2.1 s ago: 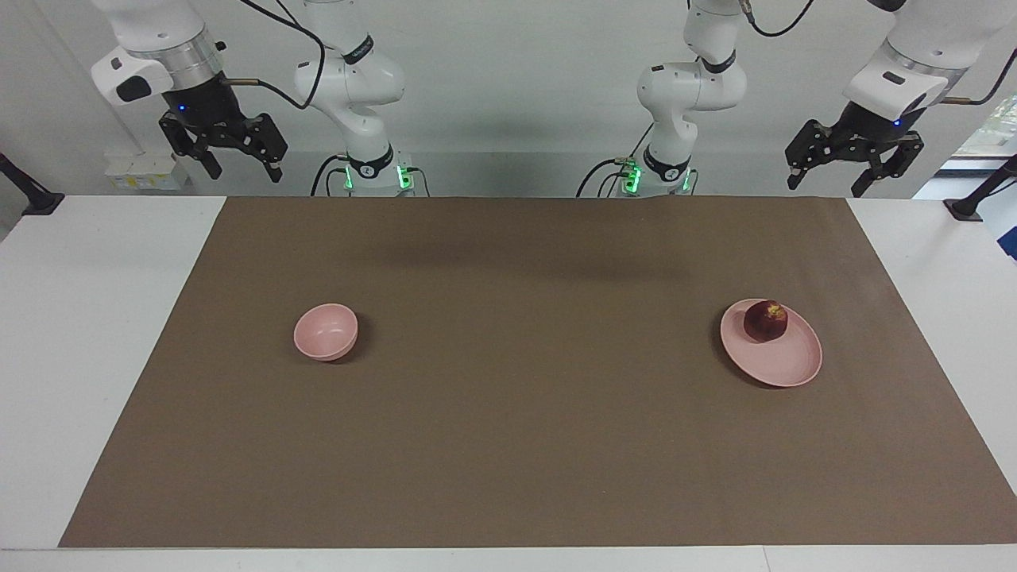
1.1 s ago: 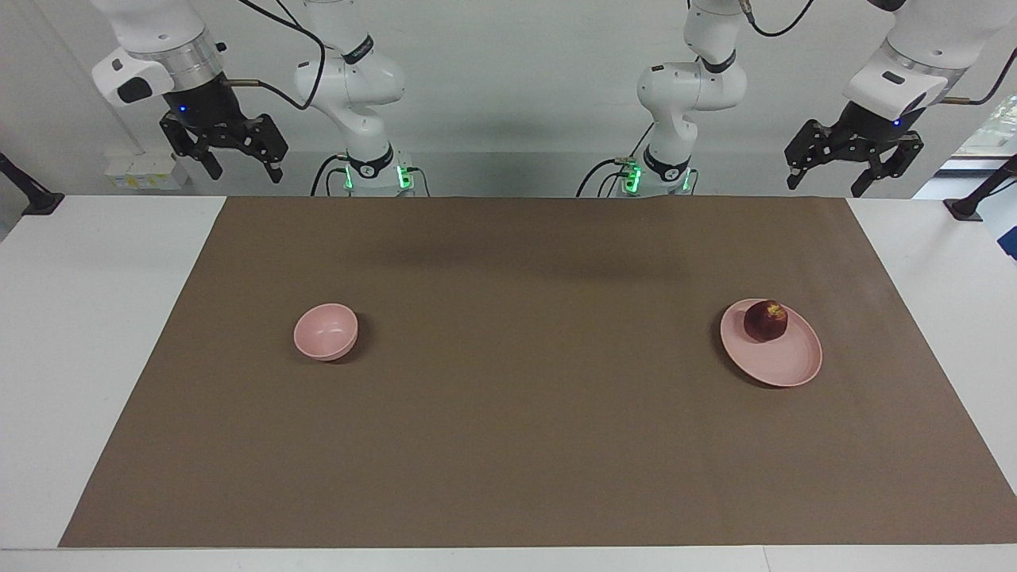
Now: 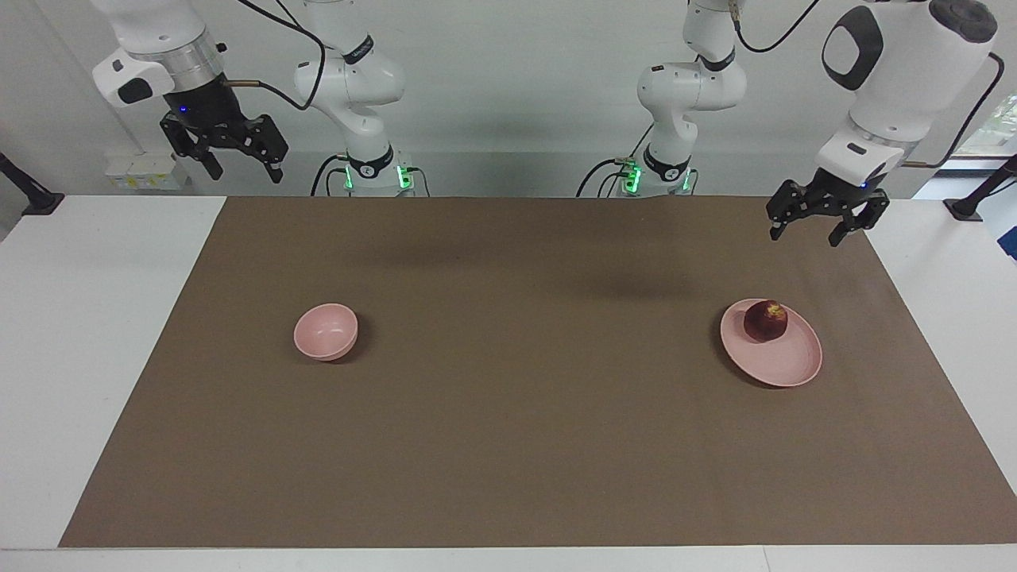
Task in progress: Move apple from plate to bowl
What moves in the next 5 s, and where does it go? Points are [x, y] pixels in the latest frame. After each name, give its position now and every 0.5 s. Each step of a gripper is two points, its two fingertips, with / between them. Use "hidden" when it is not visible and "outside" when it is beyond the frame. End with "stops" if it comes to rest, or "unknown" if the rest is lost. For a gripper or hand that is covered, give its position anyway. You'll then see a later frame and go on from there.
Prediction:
dark red apple: [766, 321] [766, 321] [766, 321] [766, 321] [766, 321] [766, 320] [767, 312] [761, 292] [706, 276] [651, 266] [615, 264]
robot's left gripper: [776, 238]/[831, 243] [770, 291]/[818, 293] [765, 319]/[810, 320] [756, 319]/[799, 321] [755, 322]/[799, 324] [748, 327]/[789, 329] [758, 322]/[787, 324] [763, 297]/[794, 300] [699, 278]/[723, 287] [644, 263]/[663, 276] [617, 266]/[635, 280]
robot's right gripper: [220, 175]/[276, 178] [221, 175]/[277, 178] [221, 175]/[277, 178] [221, 175]/[277, 178] [221, 175]/[277, 178] [227, 170]/[282, 173] [247, 177]/[303, 177] [308, 218]/[360, 215] [392, 263]/[436, 267] [464, 259]/[494, 274] [515, 245]/[533, 272]

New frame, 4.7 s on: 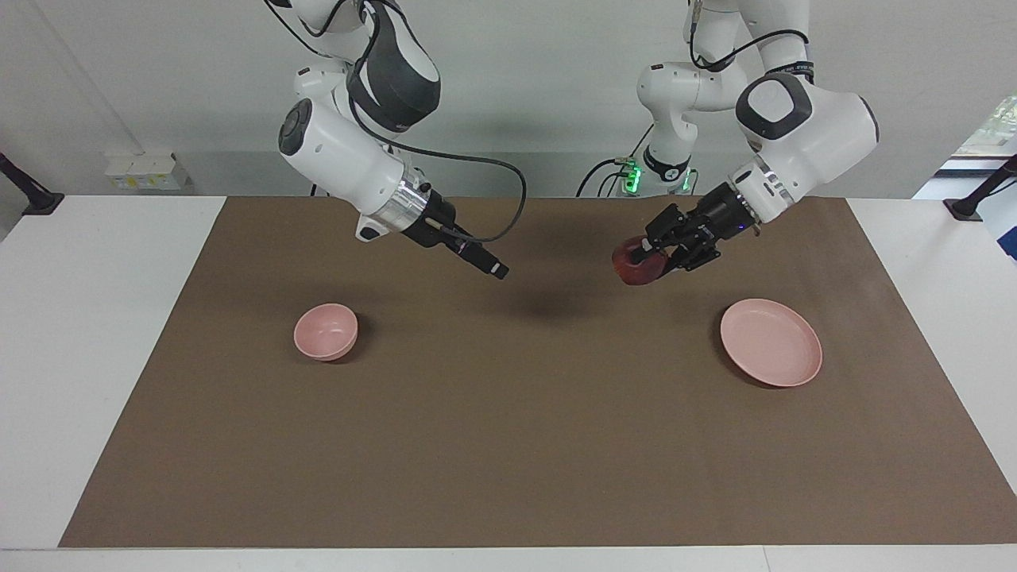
dark red apple: [637, 262] [604, 265] [595, 259] [588, 256] [582, 253] [579, 253] [580, 254] [578, 257] [569, 266] [535, 287] [470, 311]
robot's left gripper: [635, 261]/[653, 275] [604, 265]/[622, 278] [590, 259]/[608, 270] [590, 258]/[608, 269] [581, 255]/[598, 264] [578, 255]/[595, 264] [578, 256]/[595, 265] [574, 249]/[597, 261] [573, 247]/[598, 260] [586, 255]/[615, 267] [616, 269]/[663, 277]
robot's right gripper: [480, 252]/[505, 272] [530, 240]/[544, 270] [531, 239]/[537, 276] [541, 239]/[549, 277] [559, 235]/[566, 272] [564, 234]/[573, 271] [567, 242]/[574, 269] [568, 243]/[573, 269] [557, 255]/[563, 279] [523, 277]/[531, 298] [450, 309]/[467, 325]

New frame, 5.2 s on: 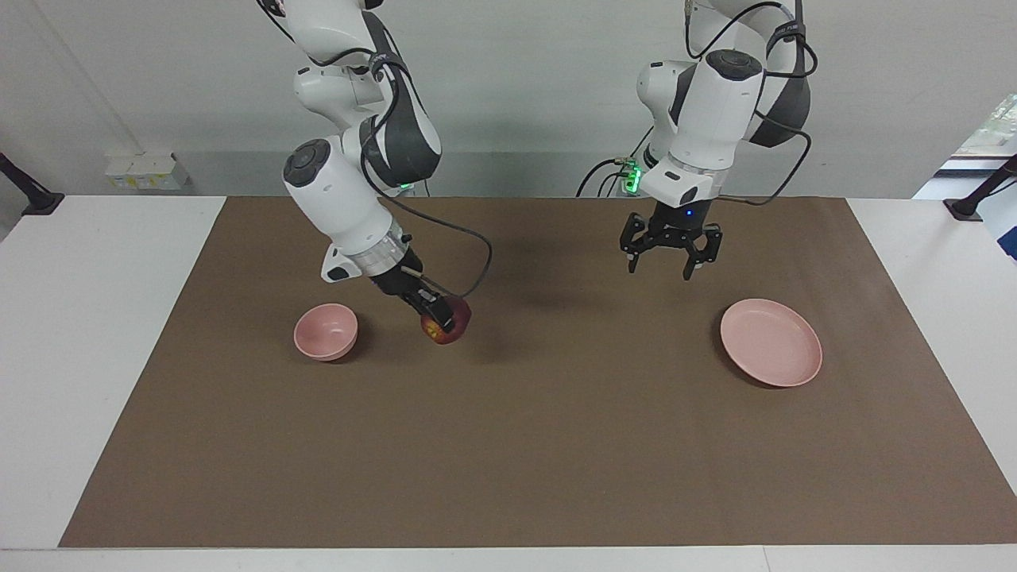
dark red apple: [445, 319] [361, 310] [322, 311] [318, 322] [321, 327] stops
robot's left gripper: [636, 272]/[687, 278] [719, 288]/[780, 289] [793, 253]/[856, 253] [793, 222]/[853, 225] [783, 209]/[843, 213] [784, 206]/[843, 210] [787, 205]/[848, 209] [791, 201]/[852, 205] [792, 195]/[854, 199] [792, 197]/[852, 201] [786, 192]/[845, 195]
robot's right gripper: [424, 314]/[446, 327] [326, 304]/[356, 312] [303, 309]/[332, 316] [300, 318]/[329, 325] [305, 322]/[334, 328] [296, 320]/[337, 329] [263, 291]/[311, 300] [233, 196]/[289, 202] [230, 172]/[288, 176] stops

